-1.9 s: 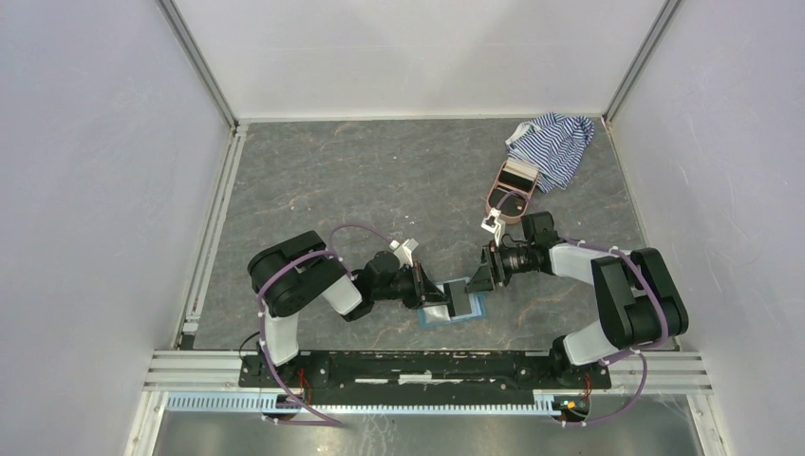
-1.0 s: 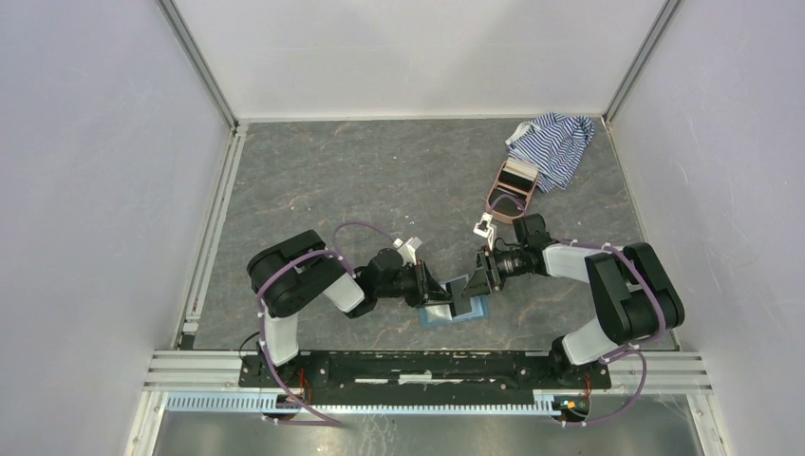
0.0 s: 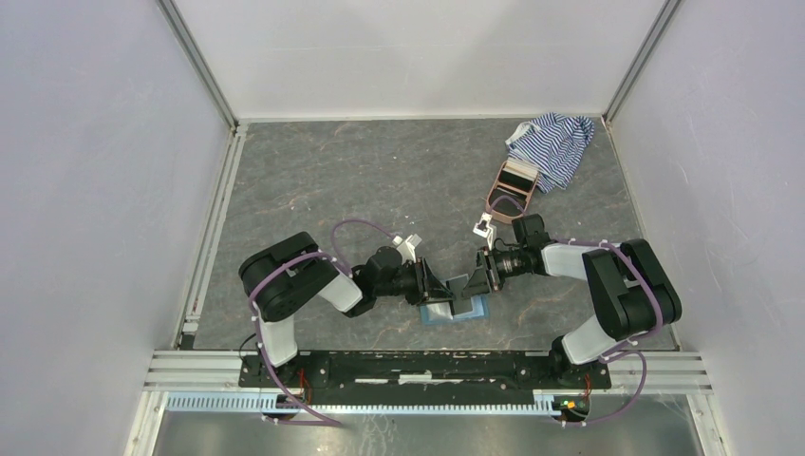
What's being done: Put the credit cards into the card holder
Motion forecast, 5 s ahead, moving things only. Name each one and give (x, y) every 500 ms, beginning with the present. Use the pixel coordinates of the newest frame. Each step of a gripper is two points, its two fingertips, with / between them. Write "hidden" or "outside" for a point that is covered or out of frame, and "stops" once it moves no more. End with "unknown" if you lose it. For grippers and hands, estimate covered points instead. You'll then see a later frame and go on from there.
black credit card: (460, 295) (458, 293) (454, 295) (450, 296) (448, 297) (447, 297) (444, 297) (440, 298) (437, 299) stops
robot's left gripper: (450, 298)/(454, 296) (449, 298)/(454, 295) (444, 298)/(448, 296) (442, 299)/(443, 298) (442, 299)/(443, 299) (443, 299)/(444, 298) (438, 299)/(439, 298) (437, 299)/(438, 298) (435, 300)/(437, 298) (433, 300)/(436, 298) (427, 299)/(430, 296)
robot's right gripper: (460, 294)/(462, 292) (458, 293)/(461, 290) (453, 298)/(454, 296) (451, 302)/(452, 299) (448, 303)/(449, 300) (446, 306)/(447, 302) (446, 306)/(447, 301) (442, 303)/(442, 298) stops

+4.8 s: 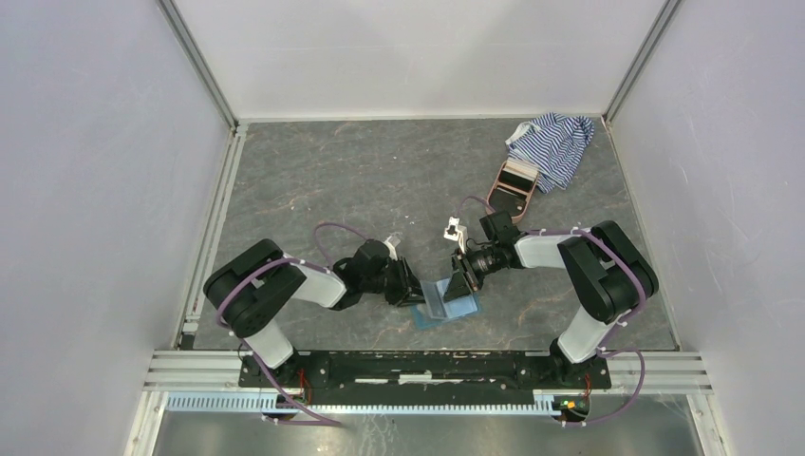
robot's left gripper: (427, 299)/(430, 297) (422, 299)/(426, 297) (409, 304)/(412, 302) (403, 287)/(409, 284) (400, 245)/(413, 245) (378, 237)/(398, 238) (387, 249)/(406, 251) (395, 256)/(414, 256) (396, 256)/(415, 257) stops
robot's right gripper: (444, 298)/(446, 296) (444, 298)/(446, 296) (444, 298)/(446, 295) (445, 299)/(447, 295) (449, 288)/(448, 282) (489, 234)/(492, 226) (513, 182)/(520, 172) (520, 166)/(528, 151) (518, 156)/(525, 141) (520, 155)/(527, 136) (520, 145)/(527, 125)

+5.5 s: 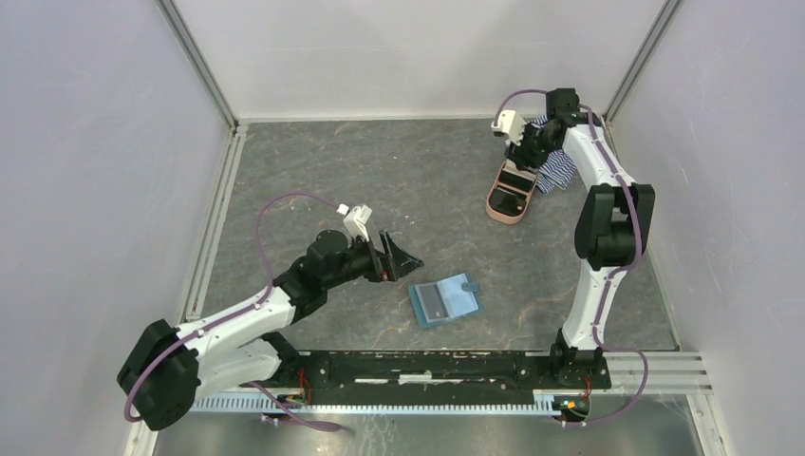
robot's right gripper: (520, 168)/(525, 151) (518, 177)/(524, 161) (516, 183)/(522, 166) (517, 180)/(521, 167) (519, 177)/(522, 166) (519, 176)/(523, 165) (522, 168)/(526, 158) (518, 177)/(526, 155) (518, 174)/(528, 148) (516, 180)/(526, 155) (518, 178)/(527, 157)

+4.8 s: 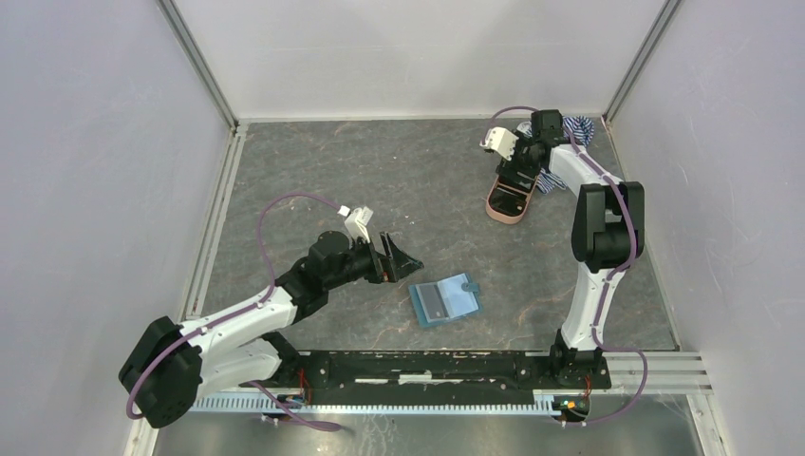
black credit card: (517, 178) (517, 178) (517, 178) (517, 178) (518, 174) (521, 169) (526, 165) (524, 168) (498, 218) (482, 278) (474, 282)
robot's left gripper: (401, 264)/(421, 264) (401, 265)/(421, 265) (402, 266)/(422, 266) (402, 267)/(422, 267) (402, 267)/(422, 267) (402, 267)/(422, 267) (404, 268)/(423, 268) (409, 267)/(426, 265) (414, 282)/(431, 282) (401, 290)/(421, 289) (409, 301)/(421, 296)
robot's right gripper: (518, 179)/(527, 156) (518, 177)/(525, 160) (519, 176)/(524, 162) (520, 173)/(524, 164) (521, 172)/(521, 172) (524, 167)/(524, 167) (525, 170)/(525, 170) (531, 156)/(531, 156) (500, 221)/(500, 221) (487, 285)/(487, 285) (471, 286)/(471, 286)

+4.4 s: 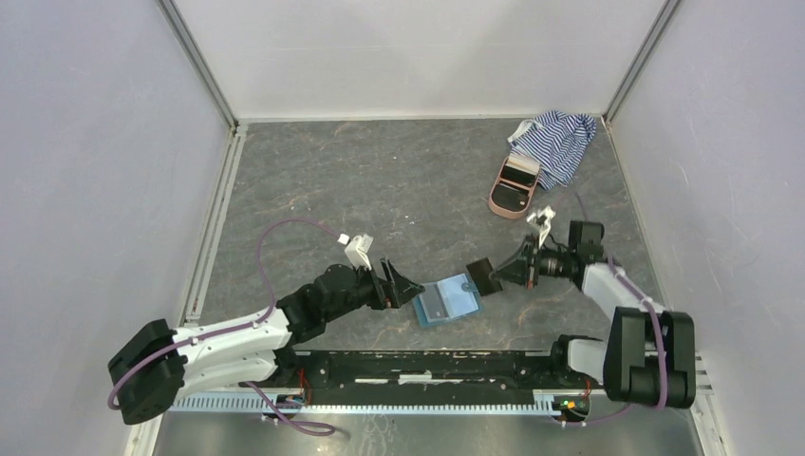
blue card holder: (447, 301) (447, 301) (447, 301) (448, 301) (451, 300) (453, 299) (458, 290) (460, 280) (464, 274) (468, 276) (471, 281)
black credit card: (433, 302) (433, 302) (433, 301) (434, 300) (436, 299) (438, 298) (443, 291) (446, 282) (449, 276) (453, 277) (456, 280)
black credit card: (483, 277) (475, 281) (467, 286) (463, 287) (465, 284) (467, 282) (468, 280) (470, 277) stops
robot's left gripper: (402, 288)/(422, 287) (406, 300)/(420, 296) (417, 305)/(426, 301) (425, 305)/(427, 304) (432, 301)/(432, 301) (432, 301)/(432, 301) (437, 293)/(437, 293) (440, 284)/(440, 284) (447, 276)/(447, 276) (449, 282)/(449, 282) (452, 287)/(452, 287)
robot's right gripper: (490, 273)/(490, 273) (474, 284)/(474, 284) (468, 285)/(468, 285) (467, 286)/(467, 286) (467, 286)/(467, 286) (473, 278)/(473, 278) (474, 275)/(474, 275) (475, 273)/(475, 273) stops

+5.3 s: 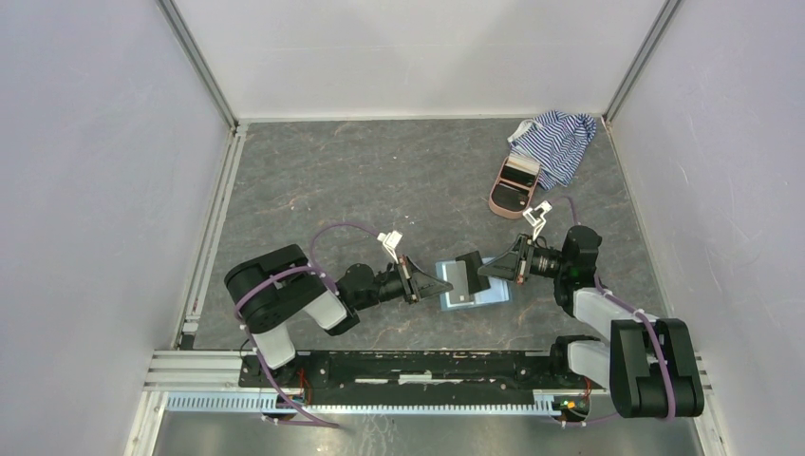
blue card holder: (473, 283) (471, 274) (473, 269) (478, 265) (481, 263) (483, 263) (483, 264) (480, 265) stops
black credit card: (458, 282) (456, 275) (458, 270) (463, 266) stops
robot's left gripper: (452, 285)/(452, 285) (450, 277)/(450, 277) (454, 273)/(454, 273) (460, 269)/(460, 269) (463, 268)/(463, 268) (465, 267)/(465, 267) (467, 267)/(467, 267) (466, 267)/(466, 267) (461, 268)/(461, 268) stops

